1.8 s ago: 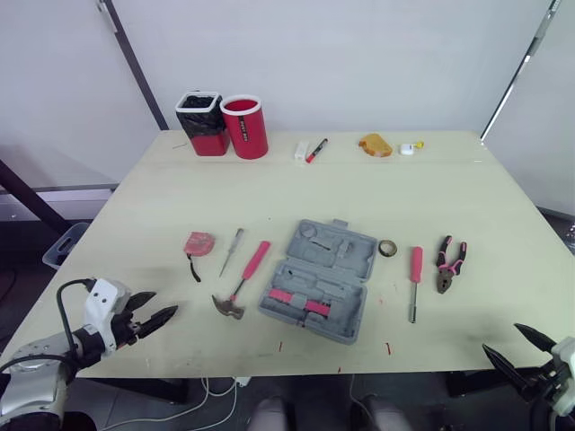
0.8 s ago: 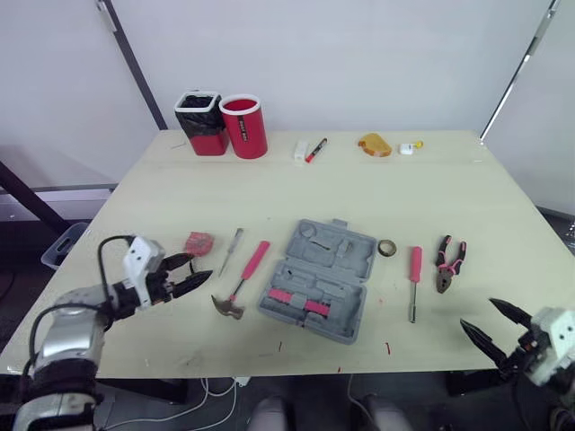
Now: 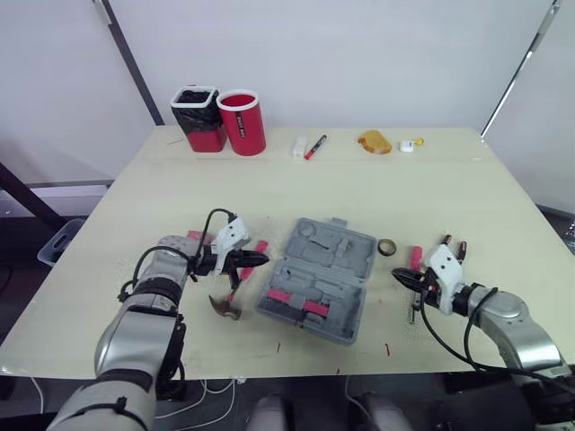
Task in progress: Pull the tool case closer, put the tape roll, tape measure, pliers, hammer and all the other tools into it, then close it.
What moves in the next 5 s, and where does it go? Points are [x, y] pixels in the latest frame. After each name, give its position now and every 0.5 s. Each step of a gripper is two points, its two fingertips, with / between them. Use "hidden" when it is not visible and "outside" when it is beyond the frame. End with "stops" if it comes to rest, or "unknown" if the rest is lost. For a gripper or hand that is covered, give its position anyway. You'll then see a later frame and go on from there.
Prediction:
grey tool case: [319, 280] [319, 280] [319, 280] [322, 285] [326, 293] [329, 305] [332, 318] [335, 326] [334, 328] stops
left gripper: [268, 257]/[269, 260] [274, 260]/[274, 264] [279, 259]/[279, 262] [284, 264]/[284, 267] [288, 273]/[288, 276] [288, 288]/[288, 291] [288, 303]/[288, 305] [289, 313]/[289, 315] stops
right gripper: [393, 270]/[392, 273] [366, 284]/[366, 286] [360, 281]/[360, 284] [363, 285]/[363, 287] [366, 291]/[366, 292] [370, 299]/[370, 301] [373, 307]/[373, 309] [376, 313]/[376, 315] [376, 316]/[376, 318] stops

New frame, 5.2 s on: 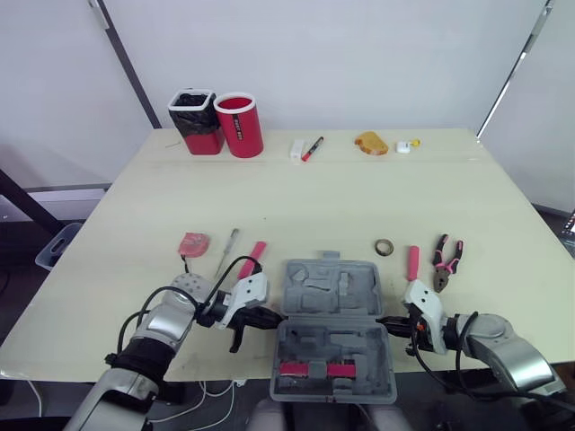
left gripper: [287, 318]/[287, 321] [284, 322]/[284, 325] [285, 325]/[285, 328] [285, 325]/[285, 327] [286, 323]/[286, 326] [284, 324]/[284, 327] [257, 298]/[257, 301] [171, 286]/[183, 296] [117, 323]/[147, 339] [179, 278]/[200, 304] [237, 259]/[248, 295]
right gripper: [376, 320]/[376, 321] [376, 323]/[376, 325] [376, 324]/[376, 326] [377, 324]/[377, 326] [379, 324]/[379, 325] [388, 320]/[387, 323] [417, 300]/[416, 303] [500, 315]/[477, 330] [555, 359]/[518, 379] [480, 284]/[453, 309] [411, 243]/[397, 273]

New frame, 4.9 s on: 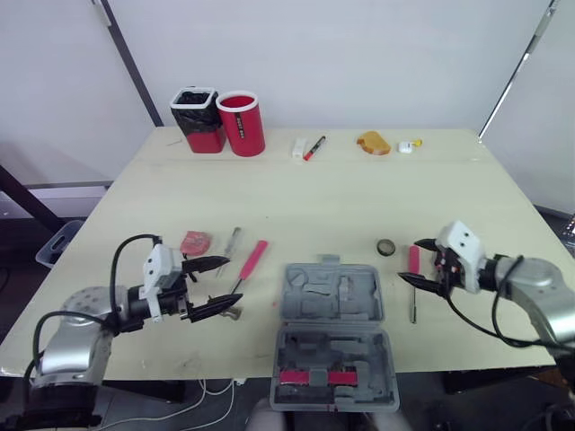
black tape roll: [386, 247] [386, 247] [386, 247] [373, 246] [359, 244] [321, 250] hidden hidden hidden hidden hidden
left gripper: [230, 260]/[243, 294] [265, 257]/[270, 298] [270, 254]/[278, 297] [267, 256]/[276, 298] [264, 257]/[274, 299] [255, 260]/[267, 300] [232, 268]/[248, 304] stops
right gripper: [414, 242]/[398, 274] [401, 247]/[395, 268] [386, 246]/[394, 268] [374, 243]/[378, 262] [362, 240]/[363, 255] [323, 244]/[322, 256] [292, 271]/[292, 284] [291, 271]/[291, 284] [291, 272]/[291, 285] [291, 270]/[295, 286] [288, 264]/[302, 291]

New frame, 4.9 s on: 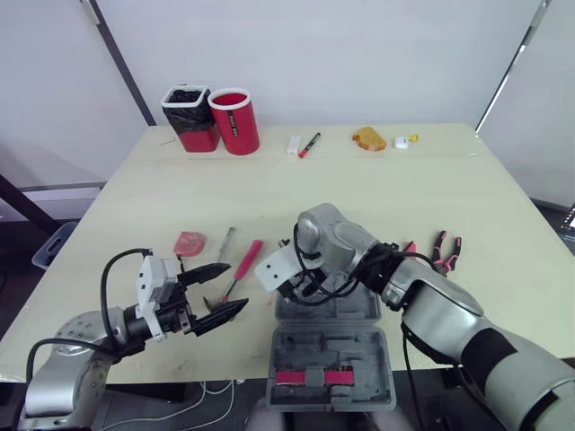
left gripper: [231, 265]/[249, 299] [227, 266]/[245, 299] [230, 263]/[245, 297] [229, 262]/[244, 295] [225, 262]/[240, 294] [210, 266]/[229, 292] [184, 276]/[207, 297] [158, 285]/[184, 302] [164, 270]/[193, 277] [171, 269]/[201, 259] [180, 260]/[193, 257]
right gripper: [287, 264]/[303, 293] [291, 266]/[300, 284] [286, 262]/[289, 279] [290, 260]/[288, 275] [308, 256]/[303, 271] [369, 255]/[357, 269] [423, 280]/[402, 296] [478, 304]/[447, 323] [451, 283]/[426, 313] [394, 258]/[379, 299] [383, 255]/[368, 297]

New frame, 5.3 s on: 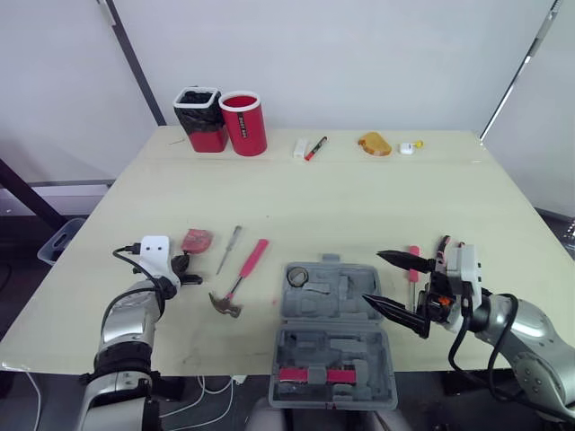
pink tape measure: [197, 242] [181, 267] [175, 310] [172, 316] [168, 321] [167, 322] [167, 322] [167, 323] [178, 317] [247, 269] [313, 266]
left gripper: [185, 254]/[189, 256] [179, 284]/[183, 286] [162, 332]/[165, 335] [154, 334]/[165, 347] [145, 336]/[164, 359] [164, 294]/[176, 329] [171, 300]/[181, 334] [174, 303]/[184, 336] [189, 299]/[195, 330] [261, 251]/[259, 287] [328, 250]/[324, 285]
right gripper: [376, 253]/[362, 295] [374, 257]/[364, 302] [366, 260]/[358, 308] [362, 267]/[356, 316] [357, 273]/[353, 324] [348, 268]/[342, 321] [345, 261]/[338, 313] [344, 260]/[340, 312] [348, 263]/[342, 312] [360, 269]/[346, 306] [353, 266]/[336, 282]

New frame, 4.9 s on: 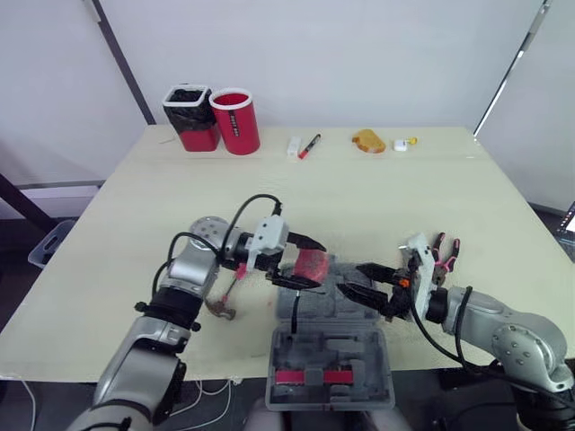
pink tape measure: [311, 266] [321, 268] [325, 268] [327, 265] [330, 260] [358, 279] [425, 322] [434, 326] [443, 330] stops
left gripper: [326, 250]/[322, 285] [337, 253]/[333, 287] [341, 253]/[337, 287] [342, 250]/[338, 284] [343, 245]/[339, 280] [336, 249]/[330, 293] [323, 264]/[313, 311] [323, 271]/[312, 321] [323, 277]/[312, 330] [323, 279]/[311, 334] [321, 279]/[309, 336]
right gripper: [356, 267]/[337, 286] [342, 264]/[333, 267] [339, 263]/[334, 264] [337, 263]/[332, 265] [334, 264]/[328, 267] [363, 282]/[357, 285] [430, 327]/[424, 329] [442, 329]/[436, 328] [454, 330]/[447, 327] [456, 322]/[449, 351] [454, 316]/[449, 357]

